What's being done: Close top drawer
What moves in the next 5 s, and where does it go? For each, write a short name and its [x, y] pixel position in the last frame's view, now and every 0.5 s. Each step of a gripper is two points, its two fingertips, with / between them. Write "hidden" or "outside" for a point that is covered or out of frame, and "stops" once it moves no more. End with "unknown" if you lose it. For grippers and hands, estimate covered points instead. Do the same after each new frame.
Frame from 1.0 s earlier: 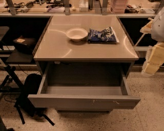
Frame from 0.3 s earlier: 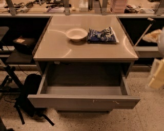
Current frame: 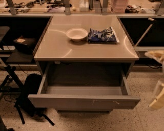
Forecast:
grey top drawer: [84, 87] [84, 87] [84, 87] [84, 87] [85, 86] [85, 84] [85, 81] [85, 77] [85, 73] stops
robot gripper: [145, 54]/[149, 108] [133, 81]/[135, 125] [121, 105]/[120, 130] [116, 114]/[115, 130] [114, 108]/[112, 130] [115, 104]/[112, 130] [115, 100]/[110, 128] [114, 96]/[109, 126] [113, 93]/[108, 121] [117, 90]/[111, 119] [119, 82]/[112, 111]

